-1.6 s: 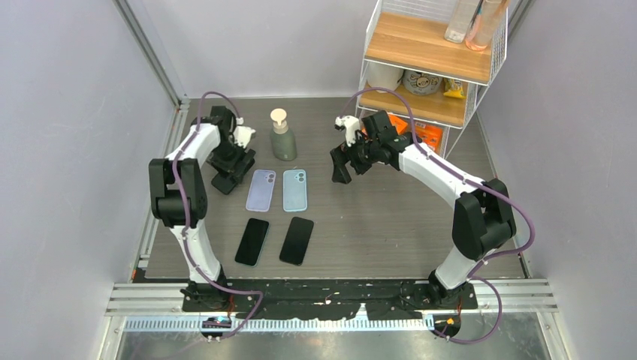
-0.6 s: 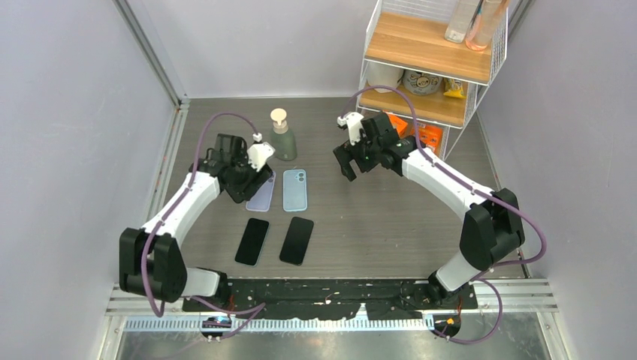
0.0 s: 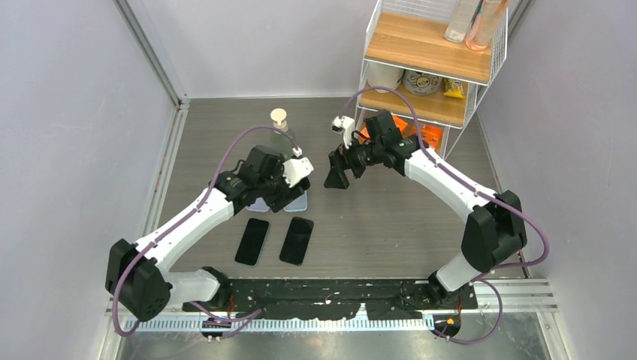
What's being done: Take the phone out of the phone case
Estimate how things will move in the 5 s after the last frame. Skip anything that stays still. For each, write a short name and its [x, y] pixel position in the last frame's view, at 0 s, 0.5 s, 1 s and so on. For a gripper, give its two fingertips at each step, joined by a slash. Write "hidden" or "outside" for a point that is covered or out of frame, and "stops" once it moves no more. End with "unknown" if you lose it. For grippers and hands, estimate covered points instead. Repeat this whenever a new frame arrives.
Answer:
black phone: [290, 194] [303, 190] [316, 187] [320, 186] [327, 185] [333, 191] [330, 201] [333, 197] [333, 198] [332, 201] [329, 206]
black phone case: [290, 194] [303, 190] [316, 187] [320, 186] [327, 185] [333, 191] [330, 201] [333, 197] [333, 198] [332, 201] [329, 206]
robot's left gripper: [275, 178]/[287, 199] [289, 175]/[301, 197] [294, 170]/[306, 193] [297, 171]/[309, 194] [293, 164]/[309, 193] [298, 165]/[308, 198] [318, 189]/[318, 218] [324, 200]/[324, 211] [326, 204]/[325, 211] [325, 207]/[325, 212] [319, 212]/[319, 215]
robot's right gripper: [326, 185]/[338, 169] [318, 182]/[327, 168] [315, 180]/[321, 172] [317, 179]/[319, 178] [333, 177]/[334, 175] [341, 192]/[341, 188] [343, 199]/[343, 195] [341, 197]/[341, 193] [341, 198]/[341, 194] [341, 200]/[341, 195] [338, 203]/[339, 177]

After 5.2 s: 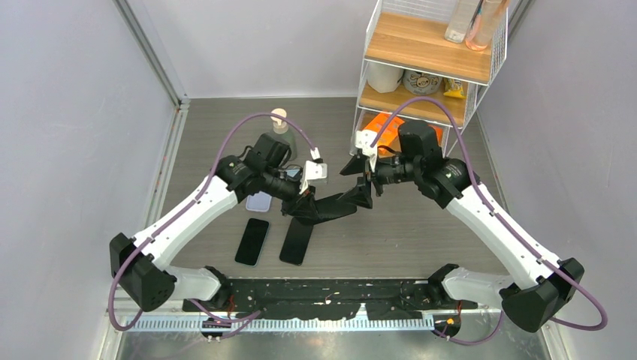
robot's left gripper: [318, 213]/[318, 216] [316, 209]/[316, 213] [315, 210]/[315, 213] [314, 200]/[316, 224] [316, 199]/[319, 226] [325, 215]/[325, 218] [320, 214]/[320, 217] stops
robot's right gripper: [339, 199]/[340, 173] [335, 199]/[335, 181] [331, 197]/[330, 193] [332, 197]/[332, 193] [335, 195]/[335, 192] [337, 189]/[337, 185] [337, 191]/[337, 179] [335, 190]/[333, 182] stops

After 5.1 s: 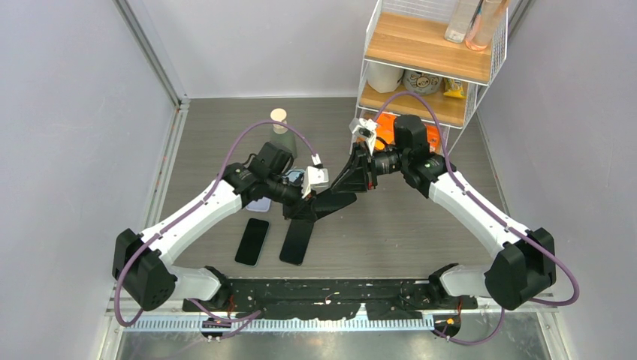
black phone: [329, 203] [329, 203] [327, 204] [323, 204] [321, 204] [323, 211] [313, 206] [310, 194] stops
black phone case: [329, 203] [329, 203] [327, 204] [323, 204] [321, 204] [323, 211] [313, 206] [310, 194] stops
robot's left gripper: [316, 216]/[317, 219] [315, 216]/[315, 219] [314, 217]/[314, 220] [309, 215]/[310, 219] [305, 210]/[306, 213] [308, 213]/[308, 216] [299, 213]/[299, 217] [299, 204]/[299, 208] [303, 209]/[304, 213] stops
robot's right gripper: [333, 189]/[332, 186] [333, 189]/[332, 186] [332, 190]/[331, 187] [331, 194]/[330, 192] [331, 197]/[329, 194] [329, 189]/[329, 189] [343, 186]/[347, 168] [348, 194]/[349, 171] [335, 202]/[333, 182] [335, 202]/[333, 184] [335, 197]/[335, 194]

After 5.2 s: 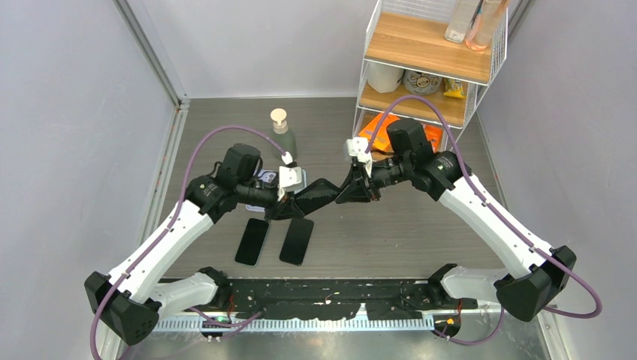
black phone: [314, 197] [316, 204] [318, 215] [318, 220] [319, 225] [319, 232] [319, 227] [317, 218] [312, 209] [306, 197] [306, 194]
black phone case: [314, 197] [316, 204] [318, 215] [318, 220] [319, 225] [319, 232] [319, 227] [317, 218] [312, 209] [306, 197] [306, 194]
robot's left gripper: [304, 211]/[304, 214] [306, 219]/[306, 223] [307, 230]/[307, 234] [307, 234]/[307, 238] [308, 235]/[307, 240] [309, 240]/[307, 244] [308, 241]/[307, 246] [304, 229]/[304, 234] [299, 218]/[299, 223] [294, 207]/[295, 211] [297, 206]/[297, 210]
robot's right gripper: [336, 199]/[335, 196] [338, 207]/[337, 203] [342, 220]/[340, 216] [343, 225]/[341, 222] [344, 226]/[342, 223] [345, 228]/[343, 224] [344, 222]/[343, 219] [340, 210]/[339, 197] [347, 209]/[348, 176] [349, 215]/[349, 179] [337, 212]/[333, 183]

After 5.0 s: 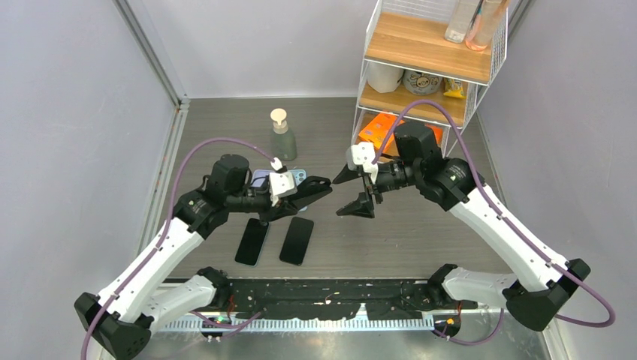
black phone: [306, 194] [308, 193] [309, 193] [310, 194] [311, 203] [317, 206] [318, 207] [318, 208] [319, 208] [323, 209] [328, 210]
black phone case: [306, 194] [308, 193] [309, 193] [310, 194] [311, 203] [317, 206] [318, 207] [318, 208] [319, 208] [323, 209] [328, 210]
robot's left gripper: [296, 206]/[297, 210] [298, 208]/[299, 212] [299, 209]/[300, 213] [299, 209]/[300, 213] [297, 188]/[304, 212] [301, 171]/[309, 201] [314, 174]/[320, 194] [321, 175]/[326, 192] [322, 175]/[328, 191] [324, 174]/[331, 190] [326, 179]/[332, 193]
robot's right gripper: [337, 212]/[333, 183] [333, 207]/[330, 186] [327, 203]/[325, 188] [320, 199]/[319, 193] [323, 206]/[322, 202] [331, 207]/[331, 203] [332, 207]/[331, 203] [332, 209]/[332, 205] stops

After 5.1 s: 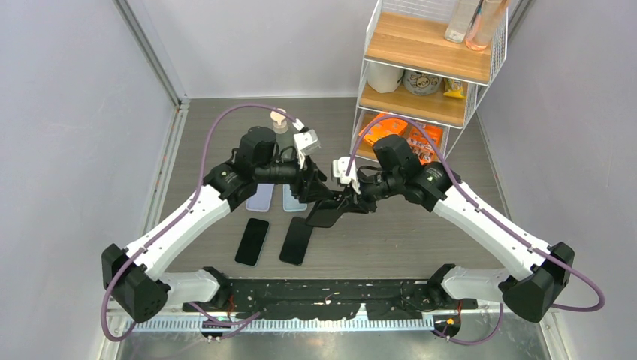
black phone: [328, 210] [333, 213] [333, 213] [333, 211] [334, 212] [337, 213] [346, 211] stops
black phone case: [328, 210] [332, 212] [332, 212] [332, 210] [329, 207] [324, 200] [331, 186] stops
robot's left gripper: [327, 180]/[333, 194] [330, 186]/[335, 201] [332, 194]/[335, 205] [333, 202]/[334, 205] [331, 197]/[332, 200] [325, 190]/[326, 192] [333, 176]/[335, 177] [339, 171]/[341, 172] [338, 173]/[341, 173] [332, 174]/[340, 176] [326, 171]/[341, 177]
robot's right gripper: [337, 210]/[337, 206] [340, 213]/[340, 209] [340, 212]/[340, 208] [340, 211]/[340, 207] [339, 212]/[339, 208] [342, 211]/[342, 207] [355, 209]/[355, 205] [357, 213]/[358, 208] stops

